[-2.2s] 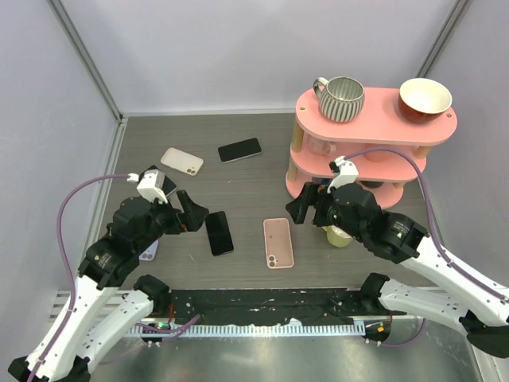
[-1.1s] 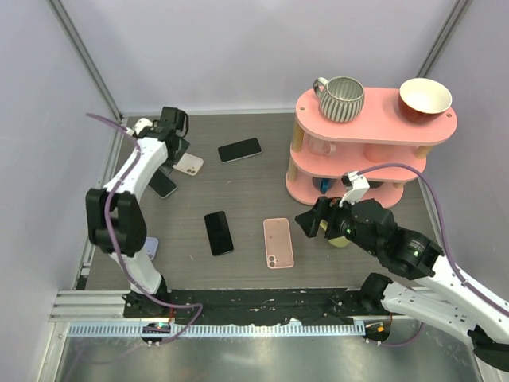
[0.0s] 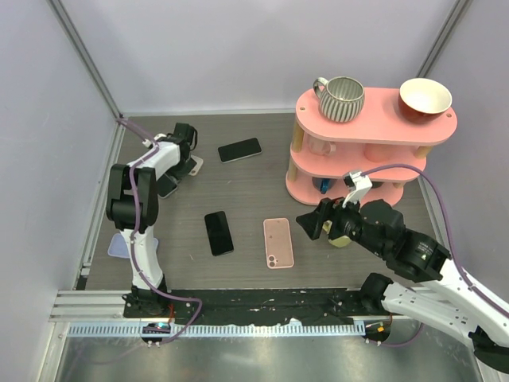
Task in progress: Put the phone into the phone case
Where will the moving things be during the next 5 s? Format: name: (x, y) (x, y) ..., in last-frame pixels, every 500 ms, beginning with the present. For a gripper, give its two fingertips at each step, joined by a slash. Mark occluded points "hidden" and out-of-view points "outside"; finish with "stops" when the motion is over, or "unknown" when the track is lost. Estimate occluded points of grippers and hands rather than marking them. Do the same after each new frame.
cream phone case: (182, 161) (181, 161) (185, 163) (191, 166) (198, 169) (204, 173) (216, 186) (230, 200) (242, 213) stops
robot's left gripper: (178, 181)/(187, 172) (189, 179)/(190, 179) (188, 185)/(191, 183) (178, 170)/(187, 161) (182, 179)/(189, 172) (194, 184)/(194, 184) (228, 204)/(228, 204) (224, 224)/(241, 218) (168, 184)/(190, 167) (147, 188)/(166, 171) (148, 197)/(166, 179)
robot's right gripper: (297, 217)/(320, 211) (299, 218)/(321, 212) (298, 221)/(319, 215) (300, 221)/(321, 215) (300, 222)/(322, 215) (301, 222)/(323, 216) (302, 221)/(324, 215) (305, 220)/(327, 215) (308, 221)/(330, 215) stops

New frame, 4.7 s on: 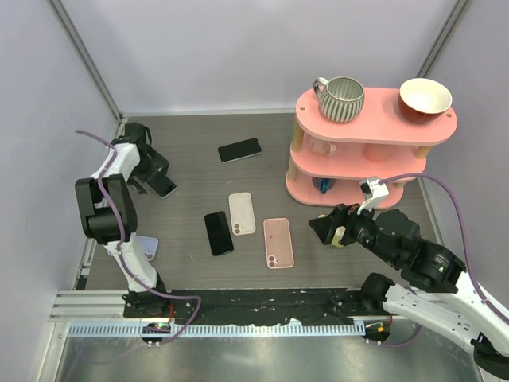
black phone with silver edge: (158, 181) (158, 181) (158, 182) (157, 186) (164, 192) (178, 192) (182, 196) (189, 218) (192, 225) stops
robot's left gripper: (146, 192)/(165, 174) (150, 195)/(168, 178) (152, 194)/(170, 177) (152, 195)/(166, 183) (161, 208)/(177, 196) (173, 203)/(191, 192) (177, 209)/(196, 198) (183, 229)/(201, 219) (187, 234)/(204, 223) (190, 236)/(206, 225) (192, 235)/(208, 224)
robot's right gripper: (310, 221)/(332, 215) (310, 220)/(332, 215) (310, 220)/(332, 215) (310, 221)/(333, 215) (308, 222)/(330, 217) (307, 222)/(328, 219) (302, 224)/(323, 221) (265, 225)/(282, 230) (238, 218)/(255, 222) (209, 202)/(227, 204) (205, 215)/(219, 217)

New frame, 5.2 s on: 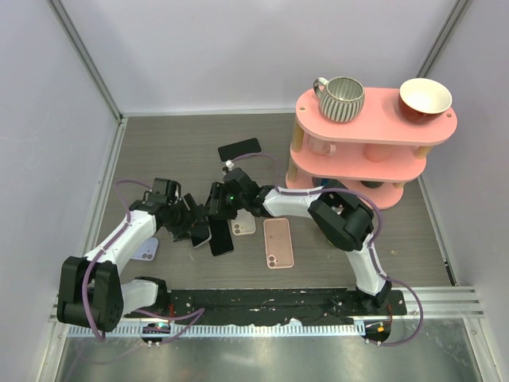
black phone with silver edge: (196, 226) (196, 226) (199, 225) (205, 223) (231, 208) (245, 208) (244, 212) (241, 210) stops
robot's left gripper: (192, 235)/(208, 224) (192, 235)/(207, 224) (194, 234)/(207, 225) (189, 230)/(210, 216) (191, 214)/(210, 202) (207, 208)/(220, 199) (217, 203)/(227, 196) (223, 207)/(232, 200) (227, 208)/(236, 202) (230, 207)/(237, 202) (223, 198)/(233, 192)
robot's right gripper: (202, 215)/(213, 217) (203, 216)/(206, 217) (204, 218)/(204, 219) (211, 214)/(211, 214) (239, 190)/(240, 190) (252, 203)/(253, 203) (249, 203)/(250, 203) (248, 201)/(248, 201) (246, 200)/(246, 200) (245, 201)/(246, 201) (248, 206)/(255, 208)

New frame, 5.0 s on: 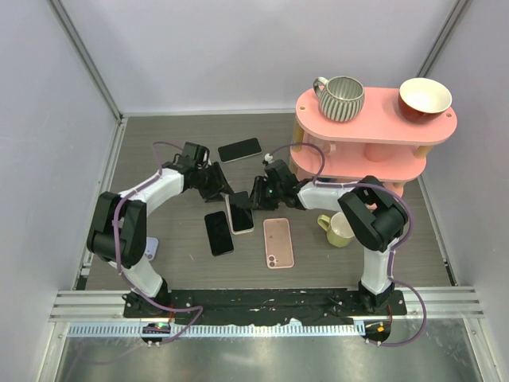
robot's left gripper: (224, 199)/(233, 193) (220, 199)/(227, 196) (220, 200)/(220, 200) (223, 204)/(224, 203) (225, 204)/(225, 204) (226, 204)/(226, 204) (227, 204)/(227, 204) (228, 204)/(228, 204) (229, 204)/(230, 204) (230, 206)/(231, 206) (228, 198)/(234, 194)
robot's right gripper: (248, 206)/(255, 207) (253, 207)/(256, 208) (260, 207)/(261, 207) (252, 200)/(253, 200) (249, 200)/(250, 200) (252, 199)/(253, 199) (252, 199)/(253, 199) (255, 195)/(256, 195) (255, 202)/(255, 202) (255, 201)/(256, 201) (258, 198)/(259, 198)

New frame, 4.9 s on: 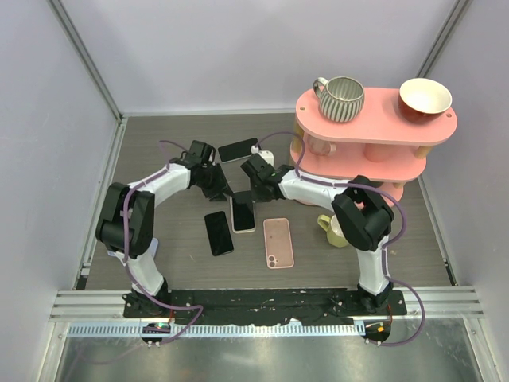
robot's left gripper: (227, 199)/(234, 195) (228, 200)/(238, 195) (230, 205)/(241, 198) (234, 203)/(243, 196) (234, 202)/(244, 195) (233, 196)/(244, 188) (232, 199)/(241, 193) (234, 206)/(240, 202) (234, 207)/(237, 204) stops
robot's right gripper: (258, 199)/(259, 199) (259, 201)/(259, 201) (255, 203)/(255, 203) (256, 203)/(257, 203) (258, 203)/(260, 203) (255, 200)/(263, 200) (250, 209)/(261, 209) (245, 210)/(259, 210) (243, 208)/(256, 210) stops

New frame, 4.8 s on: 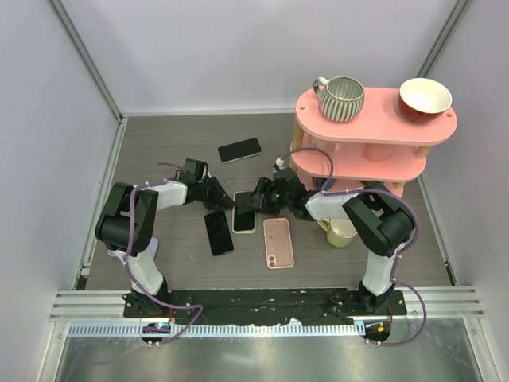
cream phone case: (244, 212) (244, 212) (244, 212) (244, 210) (246, 208) (250, 208) (251, 210) (248, 209) (242, 205) (240, 201) (240, 200)
black phone with silver edge: (244, 212) (244, 212) (244, 211) (243, 209) (244, 208) (247, 208) (249, 209) (247, 209) (242, 204) (240, 201) (240, 199)
robot's left gripper: (234, 207)/(237, 205) (235, 207)/(236, 205) (235, 207)/(235, 206) (240, 211)/(241, 211) (243, 210)/(243, 210) (244, 204)/(244, 203) (243, 201)/(244, 201) (219, 186)/(232, 177) (227, 198)/(236, 188) (236, 188)/(236, 187) (236, 188)/(237, 186)
robot's right gripper: (244, 205)/(255, 210) (244, 205)/(255, 210) (244, 204)/(255, 209) (237, 194)/(245, 200) (240, 198)/(249, 204) (244, 202)/(253, 205) (252, 206)/(254, 206) (253, 205)/(255, 206) (247, 198)/(248, 199) (245, 197)/(247, 199) (248, 216)/(250, 217)

